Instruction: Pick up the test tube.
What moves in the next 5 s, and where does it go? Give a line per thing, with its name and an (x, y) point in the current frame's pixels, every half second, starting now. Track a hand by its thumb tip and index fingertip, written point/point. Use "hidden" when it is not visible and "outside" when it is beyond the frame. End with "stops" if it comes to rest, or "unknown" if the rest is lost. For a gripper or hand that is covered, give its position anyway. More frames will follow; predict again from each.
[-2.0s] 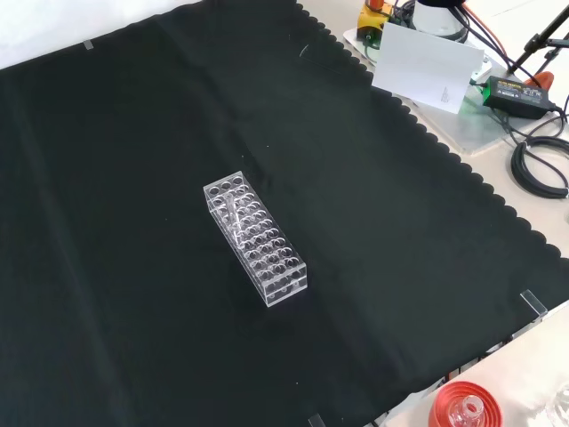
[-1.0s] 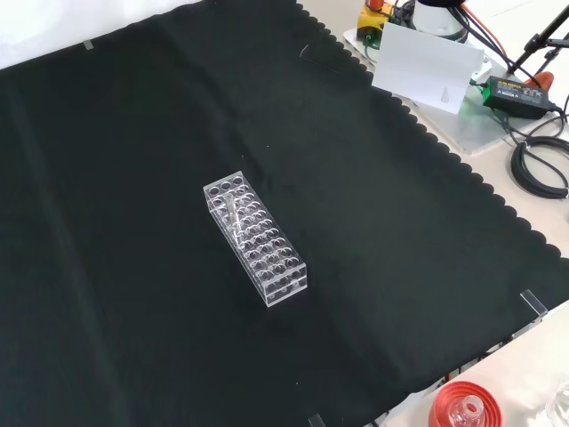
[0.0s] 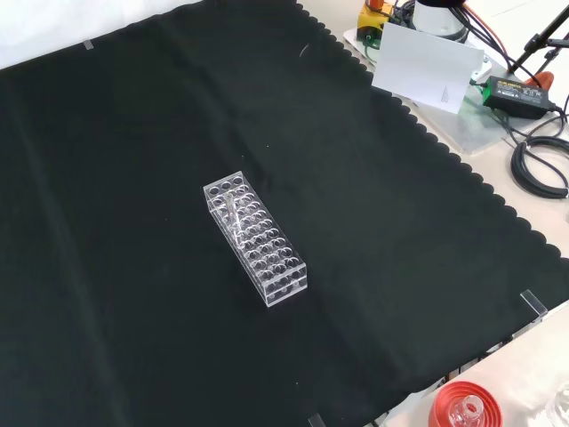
white five-fingered robot hand: outside (274, 5)/(196, 0) (272, 52)/(199, 60) (279, 85)/(210, 100) (270, 116)/(205, 134) (267, 134)/(206, 155) (270, 151)/(215, 175) (271, 163)/(219, 190) (267, 172)/(219, 199) (264, 181)/(219, 208) (263, 187)/(224, 209)

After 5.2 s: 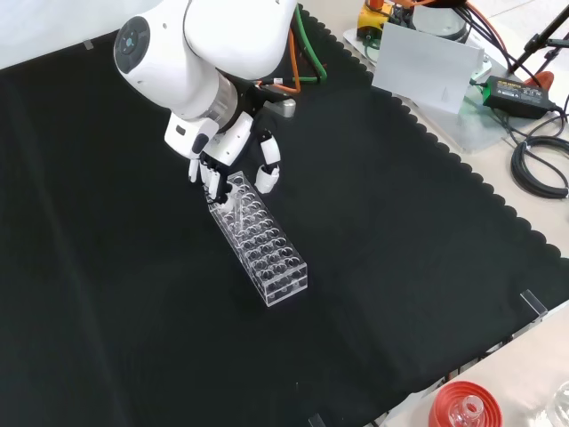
clear glass test tube: (238, 220) (239, 221) (239, 220) (240, 220) (242, 221) (242, 221) (242, 217) (241, 209) (240, 201) (237, 192) (228, 180)
white five-fingered robot hand: (262, 189)/(227, 208) (261, 197)/(229, 213) (257, 200)/(229, 213) (253, 202)/(232, 212) (249, 206)/(234, 214) (249, 204)/(235, 212) (249, 199)/(236, 207) (249, 191)/(236, 198) (249, 182)/(235, 189) (247, 172)/(232, 179) (241, 155)/(223, 162)

